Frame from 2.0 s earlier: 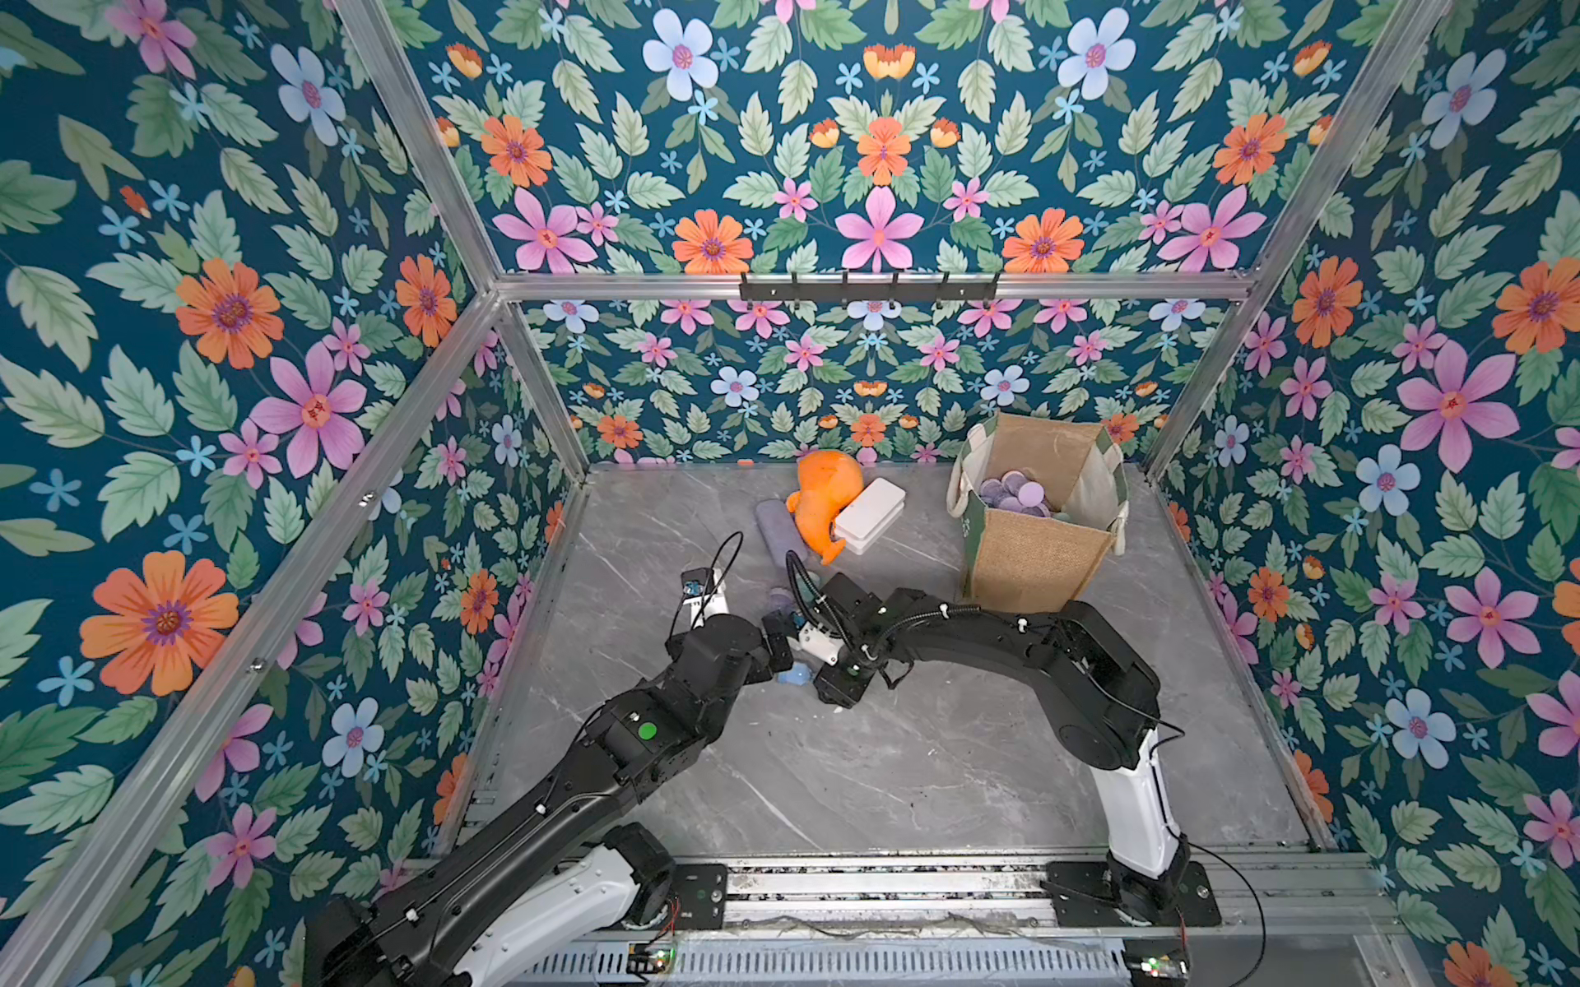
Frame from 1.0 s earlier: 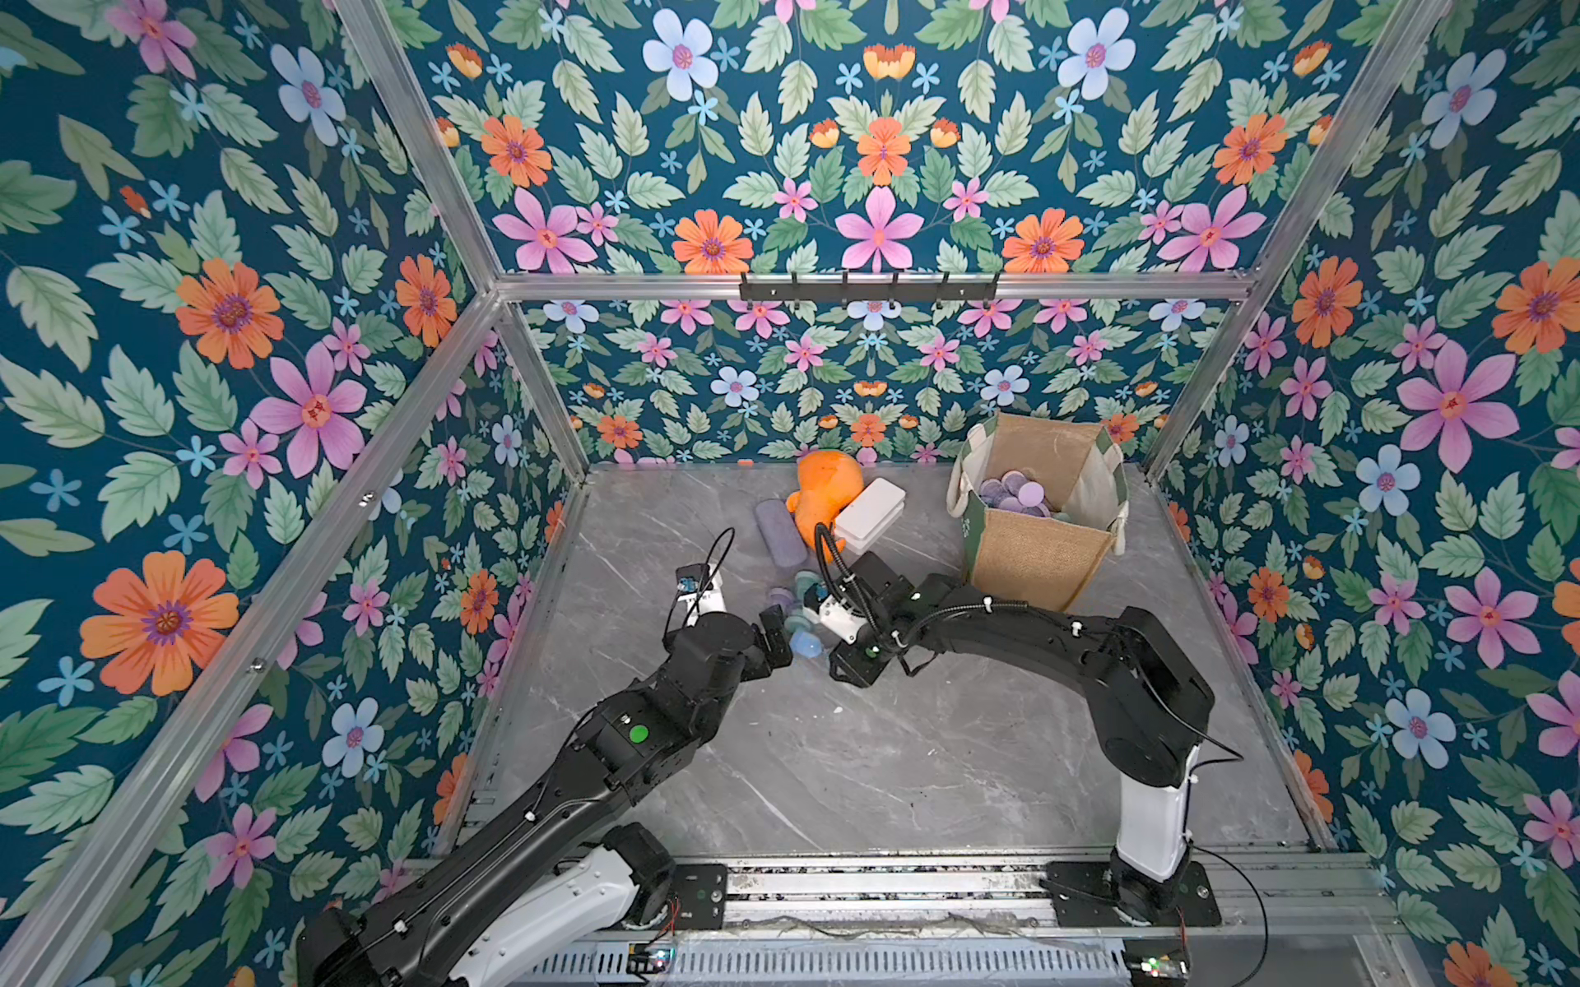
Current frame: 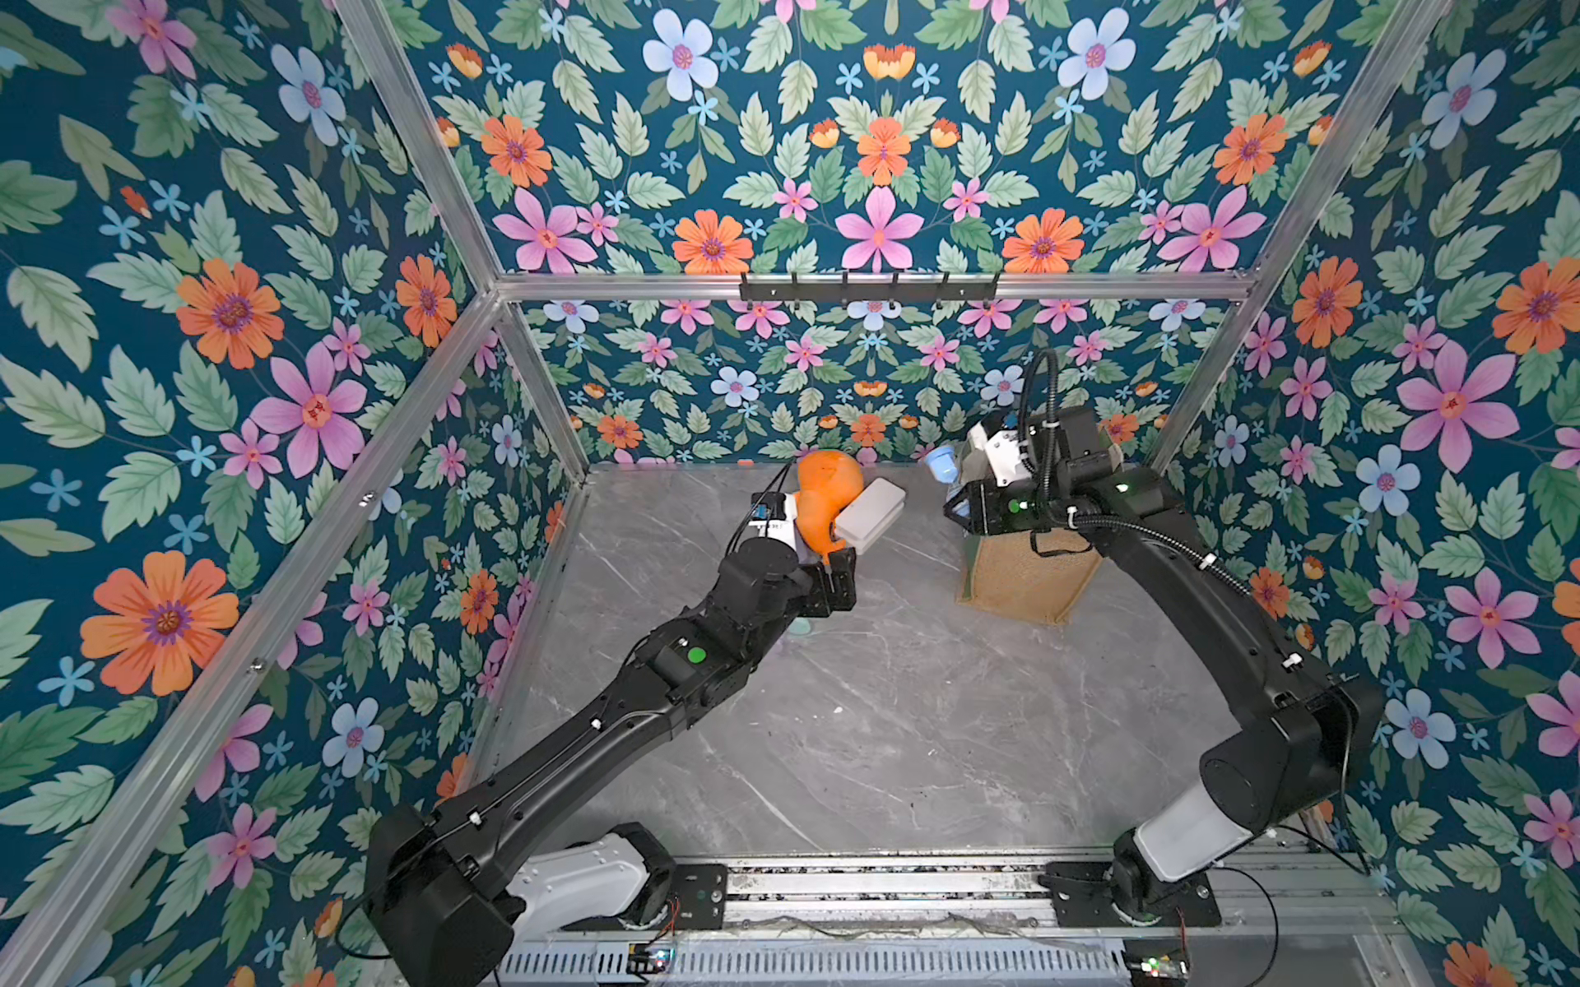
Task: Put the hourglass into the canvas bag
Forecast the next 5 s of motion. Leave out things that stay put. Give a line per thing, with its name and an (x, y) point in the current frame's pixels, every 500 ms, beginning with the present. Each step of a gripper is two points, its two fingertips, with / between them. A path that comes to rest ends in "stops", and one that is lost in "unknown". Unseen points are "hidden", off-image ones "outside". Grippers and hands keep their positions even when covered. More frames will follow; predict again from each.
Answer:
blue hourglass: (945, 461) (979, 465) (1013, 468) hidden (1034, 498) (1039, 500) stops
robot's left gripper: (787, 553)/(853, 553) (826, 538)/(889, 541) (837, 535)/(900, 538) (836, 532)/(899, 536) (826, 532)/(889, 535) (780, 564)/(845, 564) (731, 612)/(795, 602) (709, 627)/(773, 611) stops
robot's right gripper: (946, 509)/(968, 506) (1018, 479)/(1042, 483) (1015, 490)/(1038, 494) (1011, 508)/(1043, 513) (1022, 462)/(1062, 470) (940, 486)/(984, 489) (837, 561)/(880, 558) (806, 595)/(847, 594) (791, 609)/(831, 607) (810, 622)/(844, 619) (815, 624)/(840, 621)

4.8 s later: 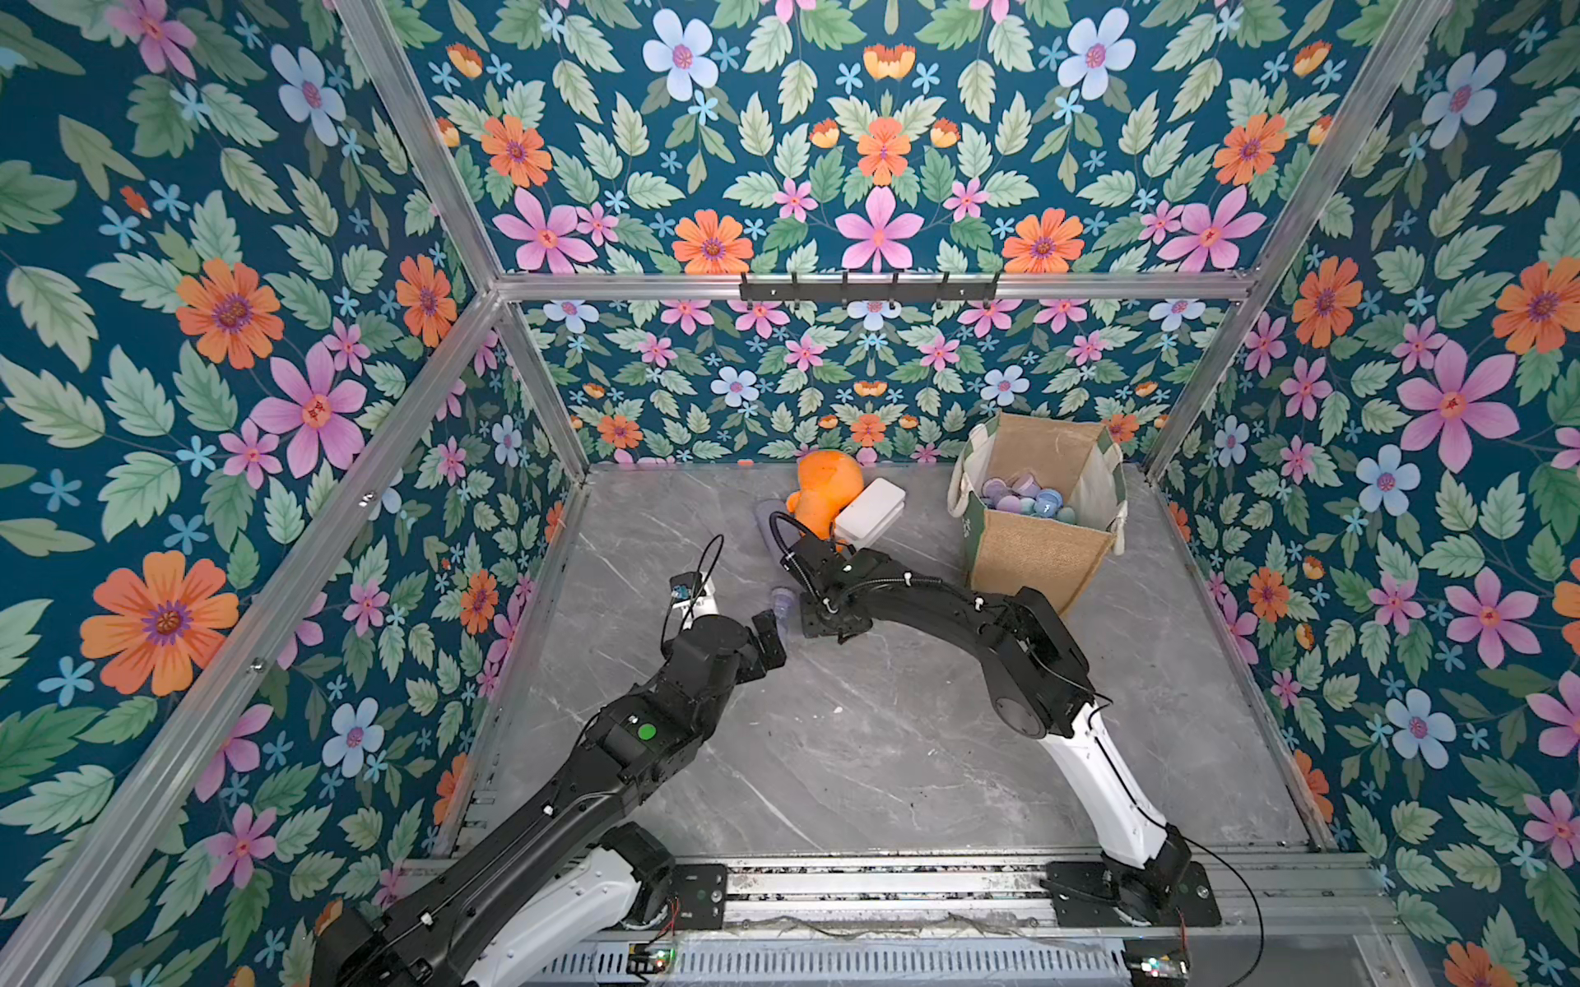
teal hourglass: hidden hidden hidden (865, 512) (949, 452) (1015, 442) (1022, 461) hidden hidden hidden (995, 493)
robot's left gripper: (709, 632)/(773, 615) (709, 631)/(773, 615) (711, 622)/(775, 605) (738, 600)/(801, 588) (787, 583)/(849, 577) (832, 575)/(894, 574) (843, 569)/(905, 569) (840, 565)/(902, 565) (821, 564)/(885, 562) (771, 586)/(838, 582) (716, 622)/(785, 612)
robot's right gripper: (813, 623)/(841, 620) (816, 623)/(839, 620) (828, 606)/(851, 604) (863, 553)/(886, 552) (946, 489)/(971, 491) (1016, 473)/(1040, 480) (1012, 490)/(1033, 496) (1006, 513)/(1027, 519) (1010, 473)/(1049, 485) (927, 479)/(972, 482) (809, 572)/(853, 568)

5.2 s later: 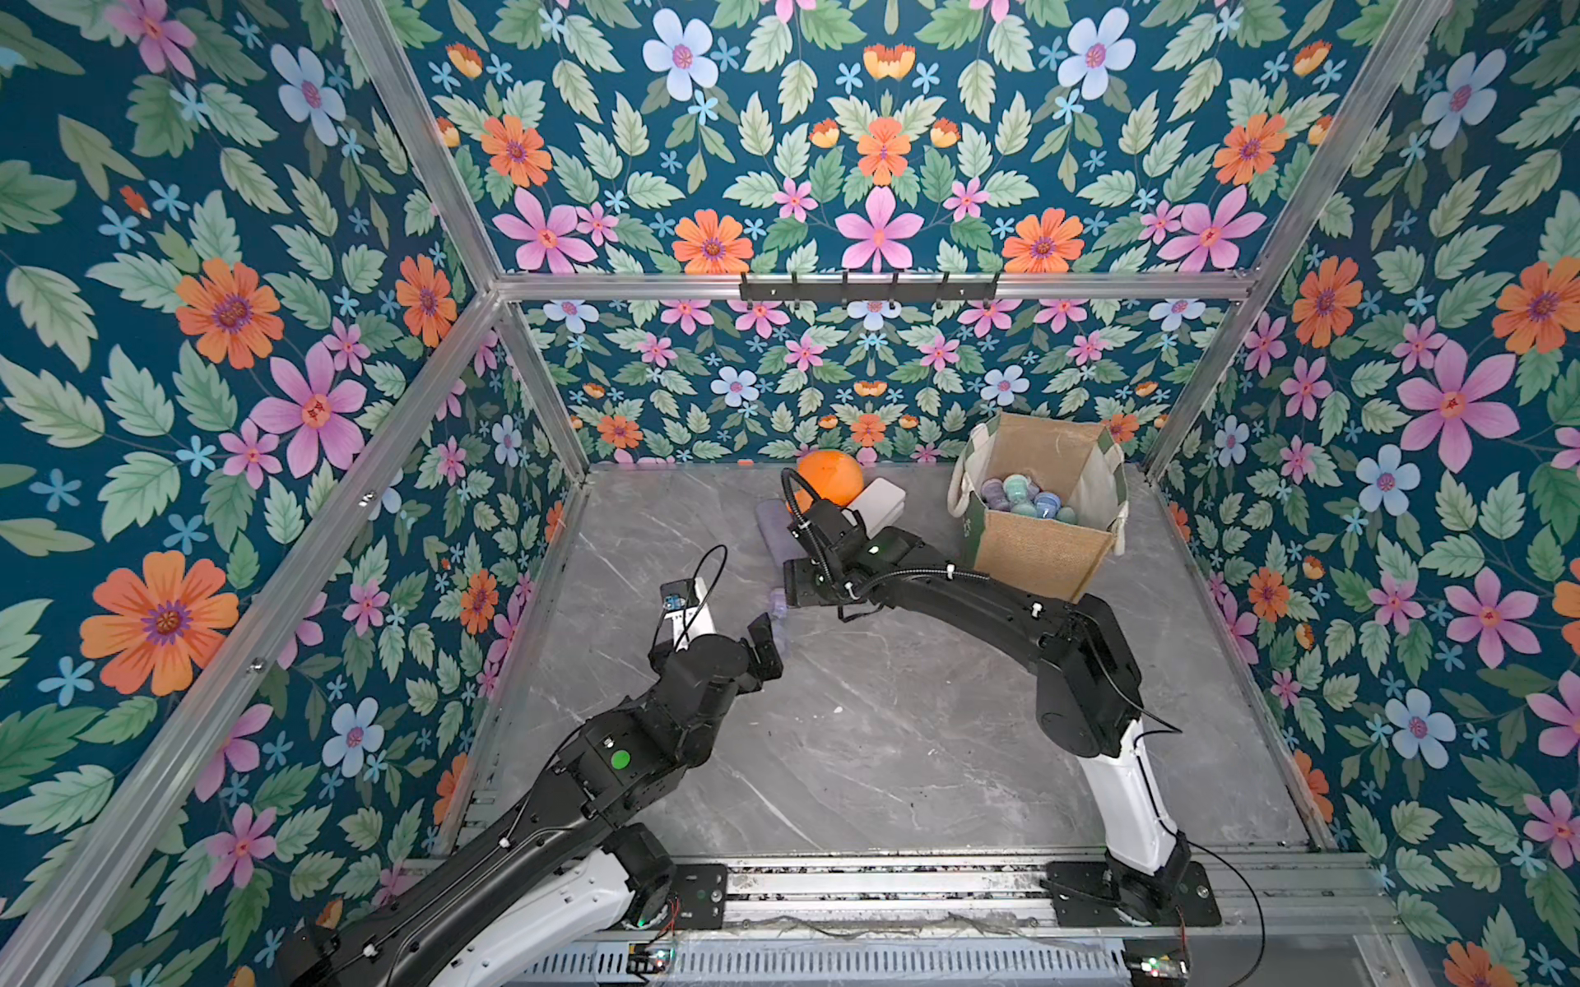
purple hourglass: (780, 605) hidden hidden hidden hidden hidden (837, 555) (924, 484) (959, 474) (977, 484) (994, 494)
robot's left gripper: (699, 633)/(769, 619) (690, 646)/(759, 630) (690, 647)/(759, 630) (694, 645)/(762, 627) (694, 645)/(762, 627) (694, 640)/(763, 624) (714, 617)/(783, 605) (769, 573)/(838, 569) (814, 553)/(880, 552) (834, 548)/(899, 547) (828, 551)/(892, 550)
robot's right gripper: (788, 588)/(831, 585) (767, 623)/(809, 620) (781, 638)/(822, 634) (790, 642)/(820, 636) (795, 641)/(818, 636) (808, 626)/(831, 623) (833, 582)/(856, 580) (921, 493)/(944, 496) (1034, 466)/(1056, 475) (1016, 475)/(1036, 483) (1008, 498)/(1036, 507)

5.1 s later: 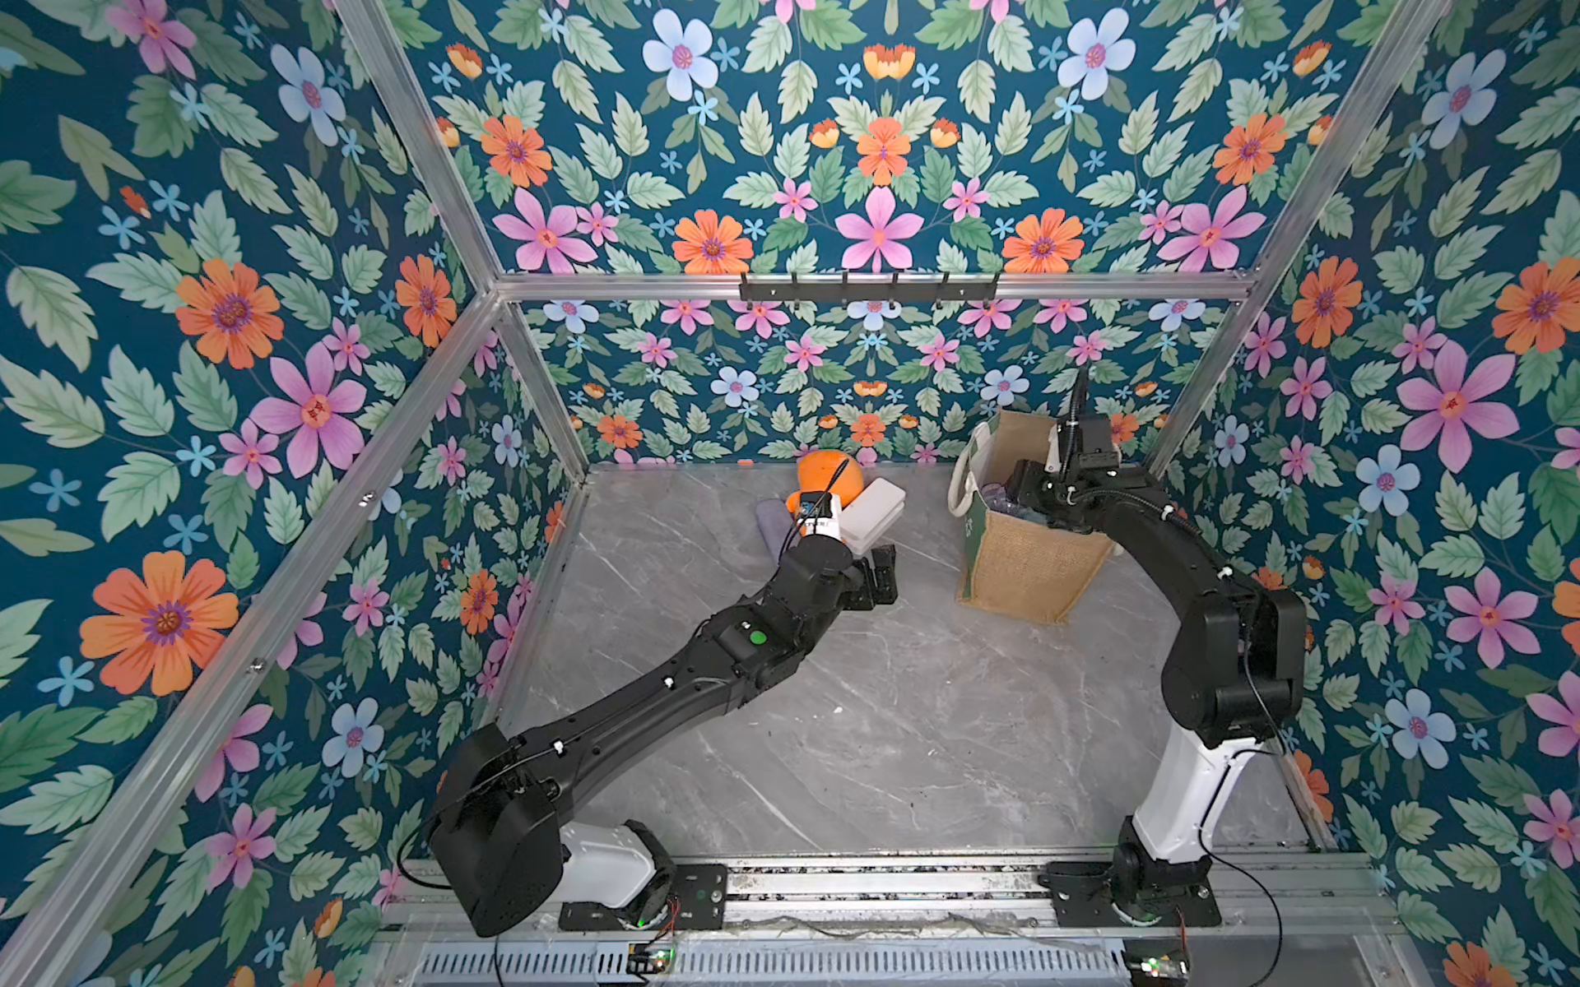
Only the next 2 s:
robot's left gripper: (826, 550)/(891, 548) (716, 537)/(780, 520) (595, 625)/(656, 598) (594, 619)/(657, 601) (612, 603)/(674, 591)
robot's right gripper: (1008, 484)/(1045, 496) (1068, 445)/(1132, 468) (1104, 642)/(1171, 670) (1058, 612)/(1119, 623) (1061, 603)/(1121, 613)

